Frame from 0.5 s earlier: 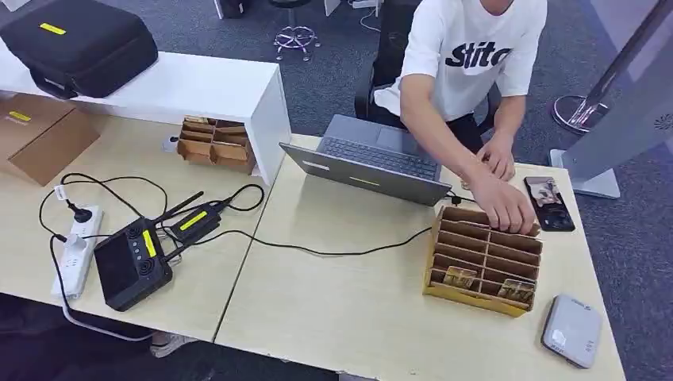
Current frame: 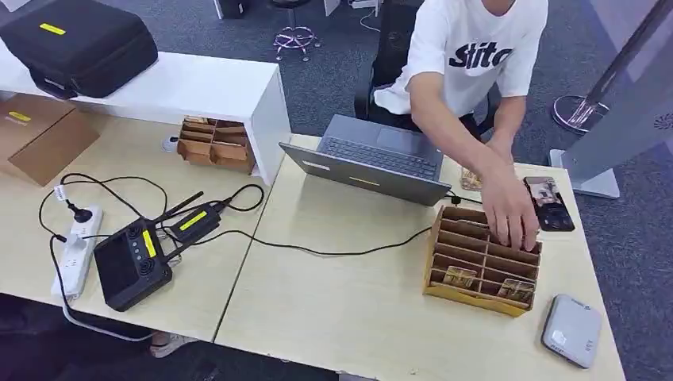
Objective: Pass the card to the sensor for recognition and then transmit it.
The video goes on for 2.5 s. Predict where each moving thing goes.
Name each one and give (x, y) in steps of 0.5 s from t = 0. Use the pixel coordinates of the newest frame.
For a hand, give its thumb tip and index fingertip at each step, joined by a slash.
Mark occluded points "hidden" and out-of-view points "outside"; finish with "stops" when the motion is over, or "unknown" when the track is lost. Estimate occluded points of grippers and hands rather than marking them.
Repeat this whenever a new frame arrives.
left hand: (535, 231)/(529, 249) (533, 259)/(524, 276) (532, 279)/(524, 295) (530, 292)/(516, 309) (510, 290)/(493, 306) (522, 268)/(508, 289)

